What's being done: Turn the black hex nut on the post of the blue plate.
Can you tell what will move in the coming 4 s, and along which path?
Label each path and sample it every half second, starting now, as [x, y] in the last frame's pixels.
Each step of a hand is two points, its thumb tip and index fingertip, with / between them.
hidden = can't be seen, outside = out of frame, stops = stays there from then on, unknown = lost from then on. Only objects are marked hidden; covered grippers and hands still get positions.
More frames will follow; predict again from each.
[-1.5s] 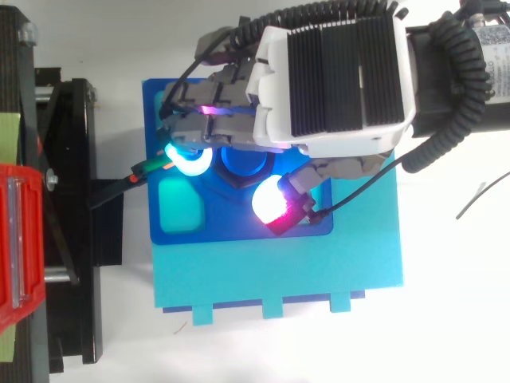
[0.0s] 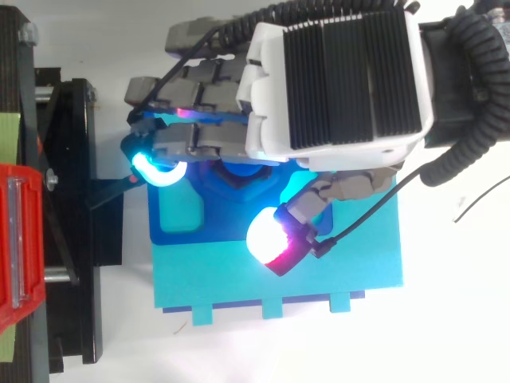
robot hand with glowing fingertips: [265, 238]/[159, 169] [349, 222]/[240, 142] [436, 201]/[328, 101] [470, 188]/[370, 81] [471, 183]/[369, 78] [471, 178]/[369, 76] [472, 175]/[369, 76] [472, 172]/[368, 78] [472, 180]/[365, 83]

